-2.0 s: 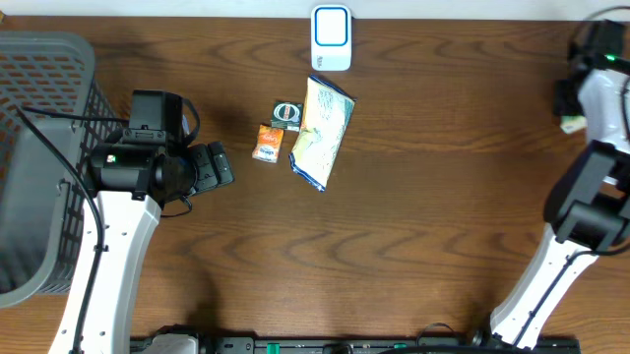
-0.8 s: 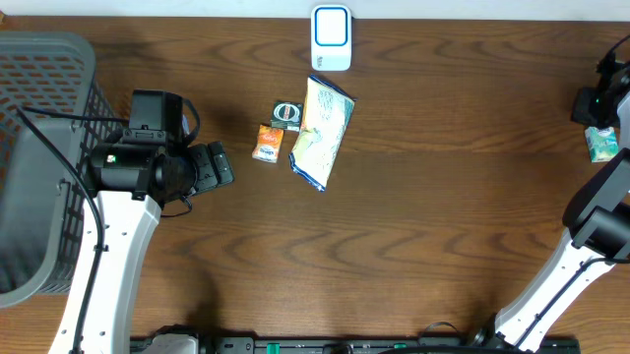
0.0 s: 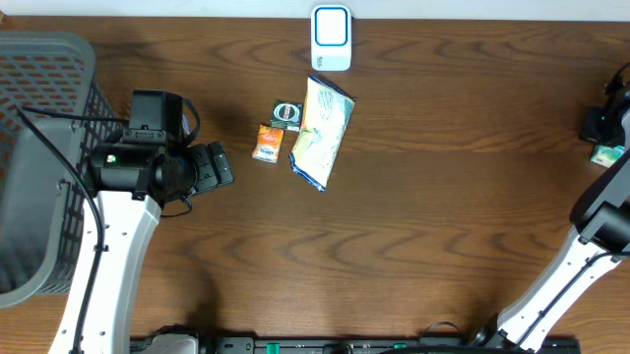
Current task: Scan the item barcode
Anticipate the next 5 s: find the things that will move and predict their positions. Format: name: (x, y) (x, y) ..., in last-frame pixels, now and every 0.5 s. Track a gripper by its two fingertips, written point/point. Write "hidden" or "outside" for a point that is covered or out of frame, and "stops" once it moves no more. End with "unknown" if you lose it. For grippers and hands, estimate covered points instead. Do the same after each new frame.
pale yellow snack bag: (321, 133) (321, 133) (321, 133) (321, 133) (321, 133) (319, 135) (314, 139) (310, 143) stops
robot's right gripper: (602, 136)/(602, 136) (602, 148)/(602, 148) (612, 159)/(612, 159) (589, 146)/(592, 147) (497, 95)/(531, 105) (402, 92)/(432, 93) (344, 106)/(383, 101) (328, 109)/(369, 104) (307, 103)/(349, 95) (282, 133)/(326, 117) (280, 154)/(321, 136)

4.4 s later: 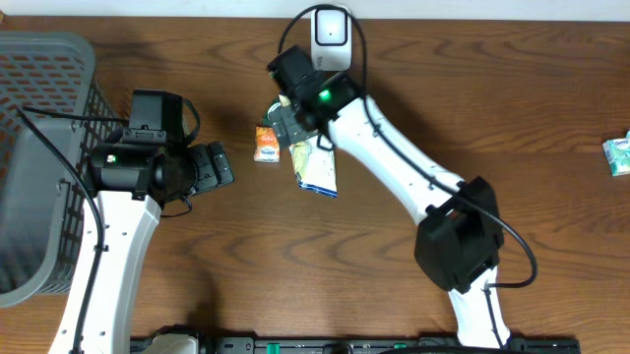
pale yellow snack bag: (310, 143) (310, 143) (310, 143) (312, 143) (316, 140) (322, 141) (322, 136) (342, 145) (375, 147) (384, 146) (384, 147)
robot's right gripper: (285, 129)/(330, 114) (279, 152)/(320, 134) (291, 149)/(331, 132) (292, 149)/(332, 132) (315, 149)/(320, 146) (319, 150)/(321, 150) (315, 146)/(317, 146) (344, 153)/(345, 153) (379, 156)/(386, 158) (389, 134)/(410, 138) (398, 136)/(427, 139)

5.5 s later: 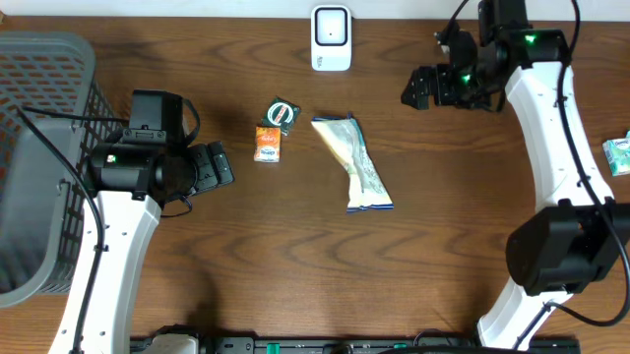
pale yellow snack bag: (355, 163) (355, 163) (355, 163) (355, 163) (355, 163) (355, 163) (363, 157) (374, 154) (388, 154) (403, 157) (415, 163)
robot's right gripper: (403, 97)/(440, 98) (376, 105)/(393, 104) (336, 124)/(336, 123) (315, 150)/(315, 150) (333, 156)/(333, 156) (335, 160)/(335, 160) (354, 153)/(354, 153) (385, 146)/(385, 146) (390, 150)/(391, 150) (412, 163)/(413, 162) (415, 161)/(426, 159)

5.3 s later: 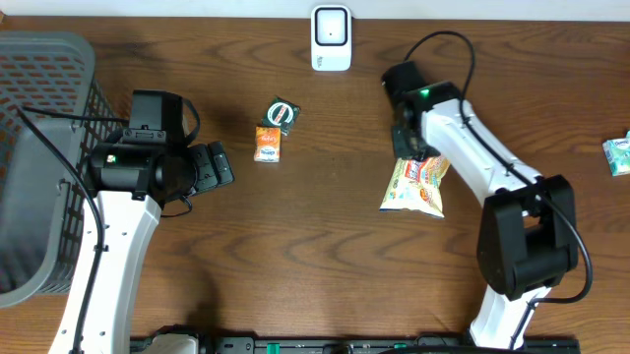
pale yellow snack bag: (420, 166) (420, 166) (420, 171) (420, 178) (420, 186) (406, 173) (389, 156) stops
robot's right gripper: (421, 148)/(426, 147) (429, 141)/(429, 141) (423, 155)/(423, 155) (428, 164)/(428, 164) (412, 174)/(415, 174) (404, 186)/(406, 186) (361, 144)/(362, 144) (378, 167)/(378, 167) (387, 182)/(389, 182) (399, 199)/(399, 199) (384, 138)/(391, 137)

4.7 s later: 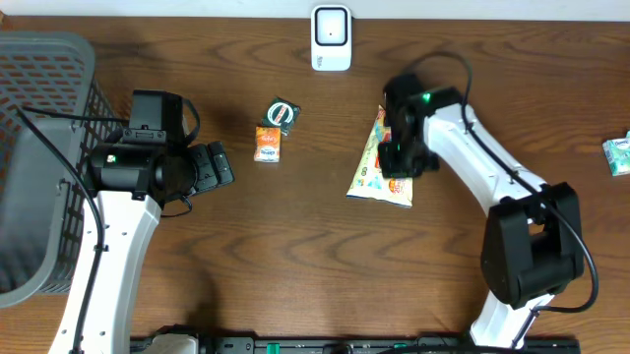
robot's right gripper: (395, 172)/(395, 172) (383, 129)/(387, 129) (397, 154)/(398, 154) (408, 130)/(409, 130) (400, 112)/(403, 112) (400, 133)/(403, 134) (394, 139)/(402, 139) (385, 183)/(390, 182) (413, 175)/(414, 174) (378, 136)/(388, 136) (388, 176)/(399, 175)

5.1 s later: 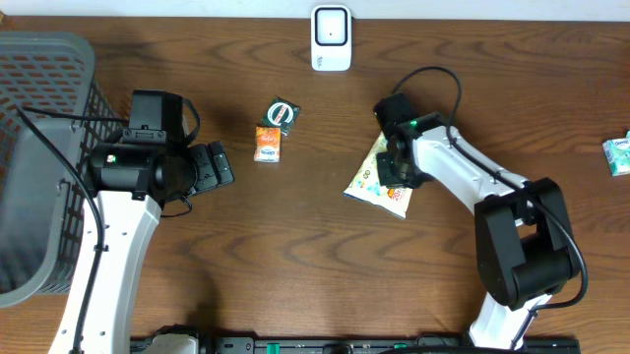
robot's right gripper: (396, 180)/(404, 179) (414, 149)/(433, 149) (406, 135)/(413, 135) (395, 138)/(402, 139) (386, 137)/(414, 137) (389, 159)/(425, 158) (385, 169)/(417, 168) (386, 163)/(419, 162) (387, 138)/(407, 137) (389, 147)/(412, 146) (404, 145)/(441, 147)

